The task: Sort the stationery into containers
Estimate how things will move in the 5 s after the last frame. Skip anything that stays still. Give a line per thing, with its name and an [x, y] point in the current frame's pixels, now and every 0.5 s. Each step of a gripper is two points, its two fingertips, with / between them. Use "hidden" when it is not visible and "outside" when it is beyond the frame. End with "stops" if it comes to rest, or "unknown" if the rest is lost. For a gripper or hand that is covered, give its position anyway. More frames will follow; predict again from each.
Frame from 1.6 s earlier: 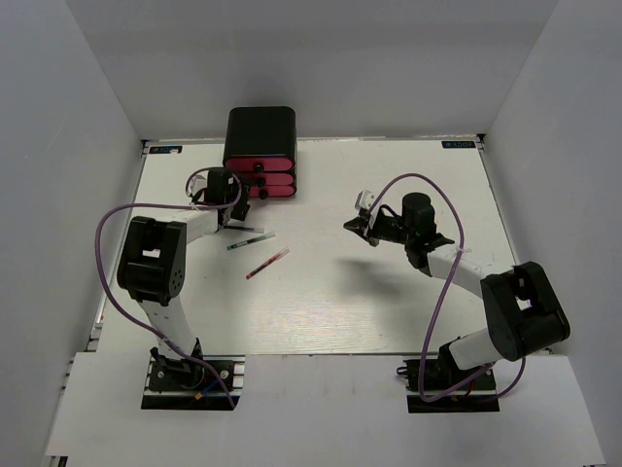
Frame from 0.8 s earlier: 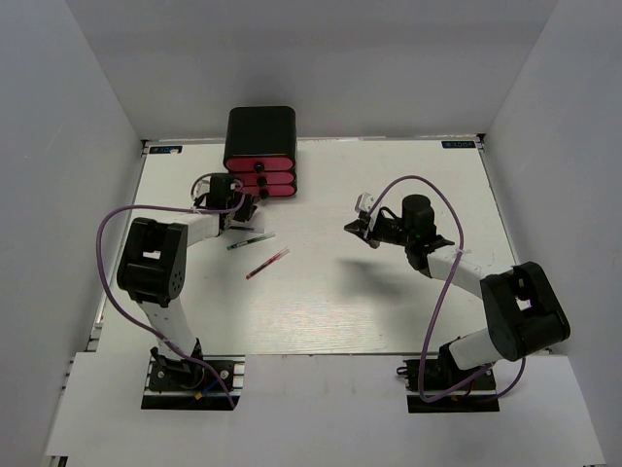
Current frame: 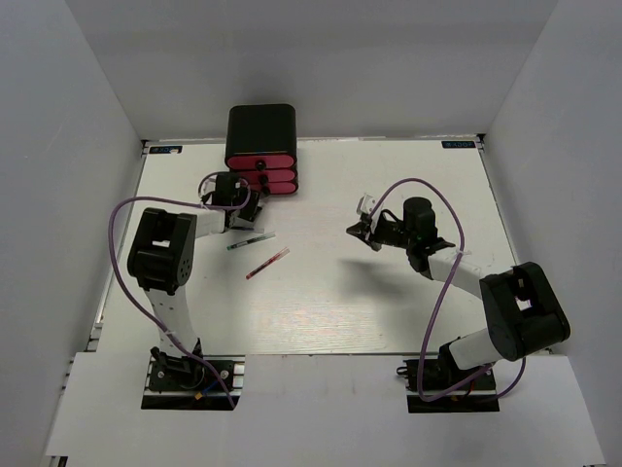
pink drawer with black knob: [265, 181] [266, 180] [266, 180] [266, 180] [266, 180] [266, 184] [266, 192] stops
robot's left gripper: [260, 207]/[263, 195] [260, 210]/[263, 202] [261, 202]/[263, 190] [262, 200]/[264, 188] [263, 196]/[265, 187] [264, 195]/[265, 188] [261, 210]/[262, 203] [260, 222]/[264, 207] [251, 223]/[252, 221] [222, 274]/[236, 256] [217, 286]/[231, 268]
robot's right gripper: [346, 230]/[346, 230] [348, 229]/[348, 229] [348, 229]/[348, 229] [348, 229]/[348, 229] [349, 228]/[349, 228] [349, 228]/[349, 228] [349, 228]/[349, 228] [347, 236]/[348, 231] [322, 253]/[321, 250] [283, 267]/[278, 260] [275, 268]/[268, 257]

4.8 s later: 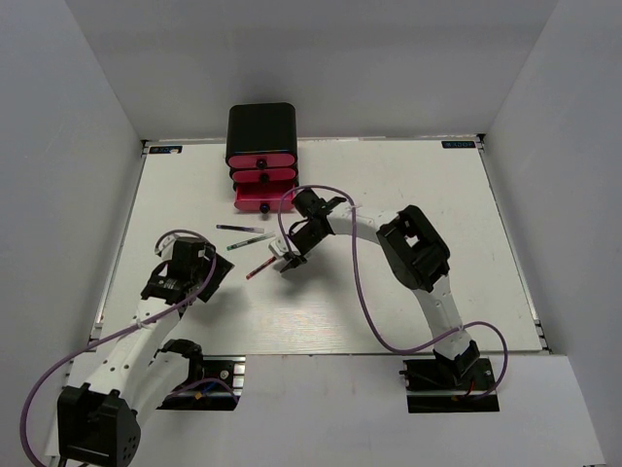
red pen: [267, 264] [267, 264] [268, 263] [282, 266] [275, 199] [261, 178] [264, 186] [266, 190] stops
green pen: [251, 241] [251, 241] [251, 241] [251, 241] [251, 241] [251, 241] [251, 241] [251, 241] [251, 241] [248, 235] [258, 216]
robot's left gripper: [217, 284]/[231, 265] [216, 287]/[230, 268] [216, 286]/[230, 267] [220, 277]/[234, 258] [220, 257]/[237, 243] [219, 259]/[238, 245] [220, 256]/[239, 243] [220, 245]/[241, 237] [235, 233]/[251, 236] [241, 237]/[249, 240] [252, 235]/[254, 236]
robot's right gripper: [280, 272]/[272, 262] [273, 264]/[268, 254] [278, 260]/[274, 255] [291, 264]/[290, 262] [291, 192]/[291, 189] [277, 182]/[277, 179] [276, 186]/[276, 183] [273, 196]/[273, 185] [292, 209]/[293, 202] [315, 230]/[316, 222] [319, 228]/[319, 220]

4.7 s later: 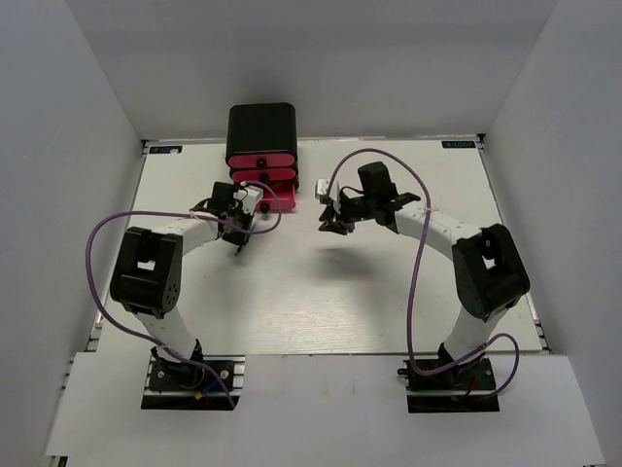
green pen: [248, 233] [261, 207] [260, 181] [263, 185] [264, 191] hidden [266, 192] stops
purple pen: hidden [235, 226] [235, 226] [235, 226] [235, 226] [235, 226] [235, 226] [235, 226] [235, 230] [233, 240] [243, 208]
robot's left gripper: [245, 240]/[247, 241] [259, 213]/[260, 214] [259, 179]/[260, 180] [261, 186]/[262, 188] [263, 187]/[265, 192] [255, 180]/[264, 196] [232, 211]/[246, 221] [225, 224]/[241, 233] [229, 224]/[235, 227] [233, 240]/[234, 241] [240, 203]/[240, 204]
robot's right gripper: [318, 229]/[318, 221] [320, 228]/[321, 220] [325, 233]/[326, 225] [329, 229]/[330, 221] [331, 230]/[332, 222] [332, 230]/[333, 222] [331, 230]/[332, 222] [333, 236]/[334, 227] stops

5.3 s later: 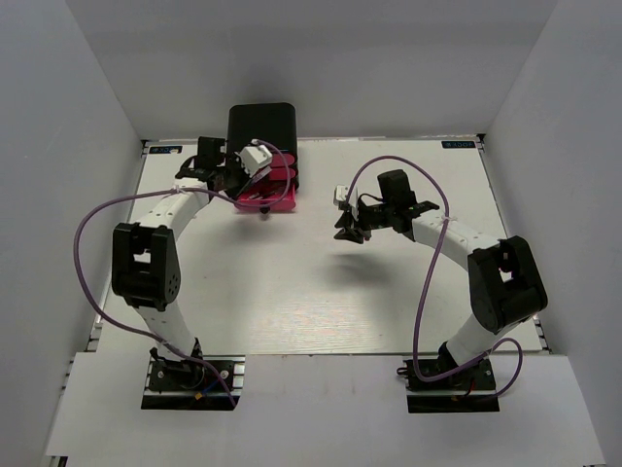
pink drawer with black knob: [265, 196] [265, 196] [265, 196] [265, 196] [265, 196] [265, 196] [265, 196] [266, 188] [266, 182] stops
purple pen: [253, 182] [260, 183] [262, 183] [266, 190] [265, 197] [265, 197] [265, 197] hidden hidden hidden hidden
robot's left gripper: [248, 186]/[248, 186] [254, 183]/[254, 183] [260, 182]/[261, 183] [261, 185]/[264, 192] [254, 167]/[269, 192] [243, 215]/[256, 217] [254, 226]/[262, 220] [257, 212]/[265, 205] [257, 207]/[263, 199] [255, 202]/[260, 193] [256, 219]/[261, 210]

